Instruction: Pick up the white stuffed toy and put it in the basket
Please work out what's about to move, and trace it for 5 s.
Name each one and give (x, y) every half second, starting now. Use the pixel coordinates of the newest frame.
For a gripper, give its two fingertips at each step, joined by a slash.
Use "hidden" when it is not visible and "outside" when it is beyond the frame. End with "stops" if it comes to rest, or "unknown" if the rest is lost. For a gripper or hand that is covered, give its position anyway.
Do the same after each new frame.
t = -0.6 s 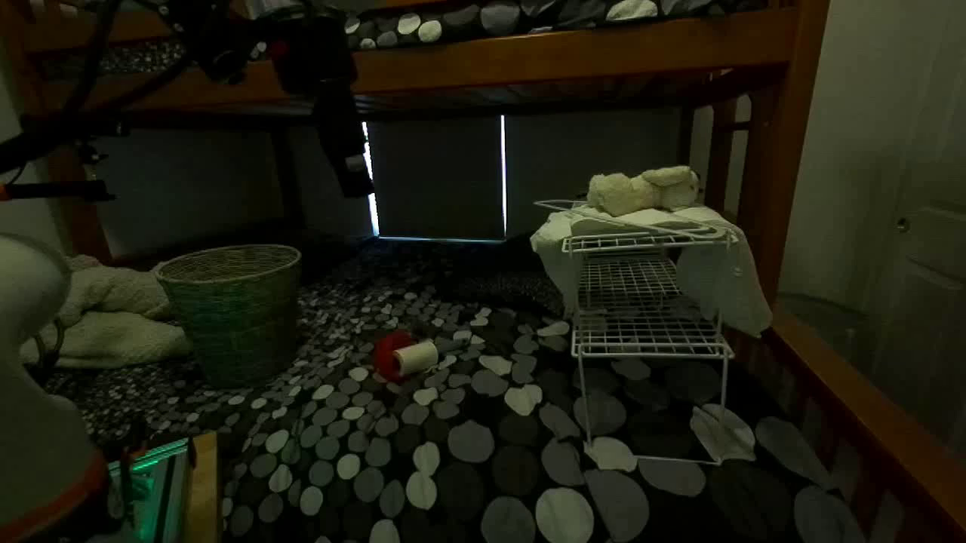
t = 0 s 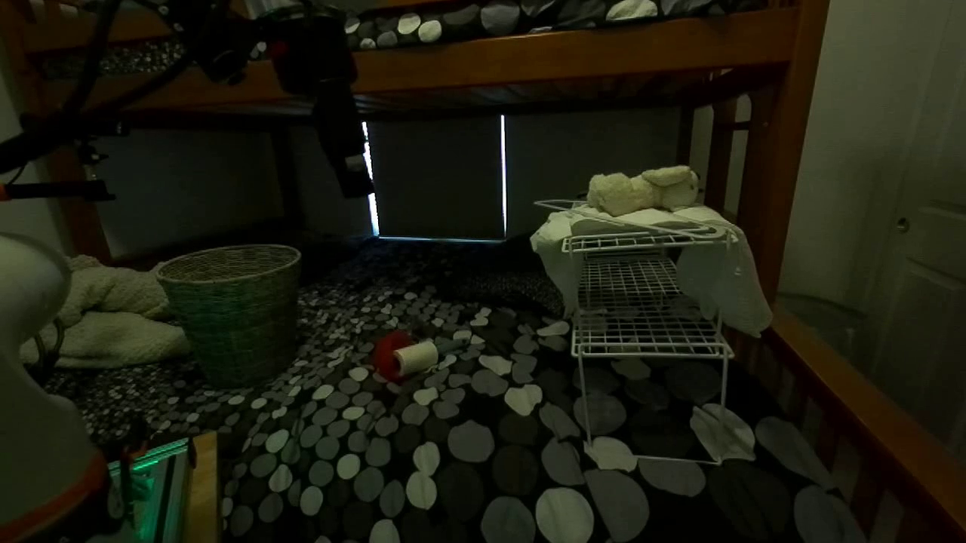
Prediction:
white stuffed toy: (643, 190) (643, 190) (643, 190) (643, 190) (643, 190) (643, 190) (643, 190) (643, 190) (637, 176) (615, 125) (593, 73)
gripper: (366, 198)/(355, 198) (471, 102)/(455, 112) (628, 86)/(586, 79) (667, 112)/(628, 91) (652, 169)/(631, 142) (645, 184)/(636, 158) (612, 176)/(602, 156) (625, 202)/(613, 185) (628, 209)/(622, 202) (628, 190)/(625, 187) (615, 84)/(610, 79)

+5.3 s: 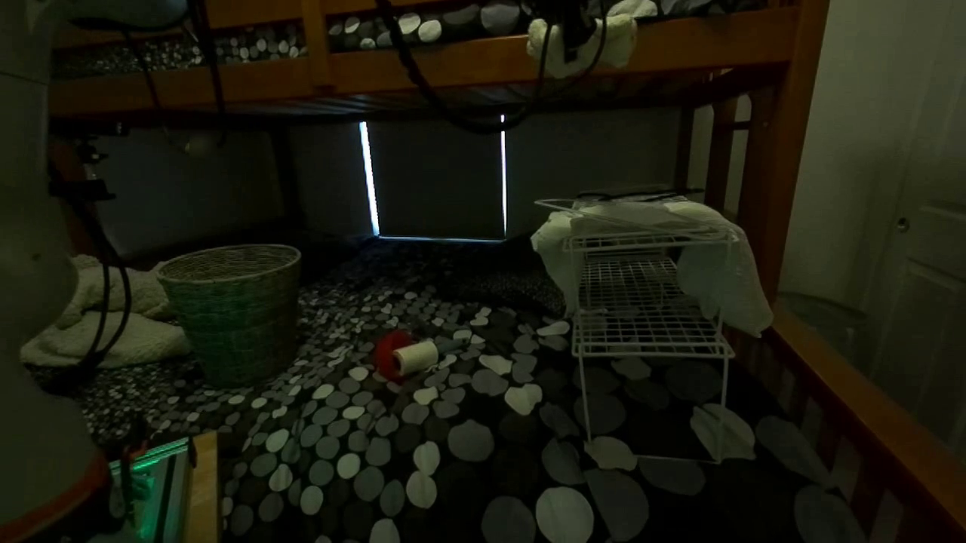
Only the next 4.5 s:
white stuffed toy: (581, 45) (543, 65) (464, 87) (377, 91) (344, 101) (286, 117) (258, 126) (229, 125) (194, 121) hidden
gripper: (569, 61)/(565, 56) (545, 73)/(541, 67) (438, 98)/(435, 92) (349, 99)/(346, 93) (339, 107)/(336, 100) (281, 123)/(277, 117) (242, 130)/(237, 125) (236, 128)/(230, 124) (194, 116)/(186, 114) (206, 119)/(178, 113)

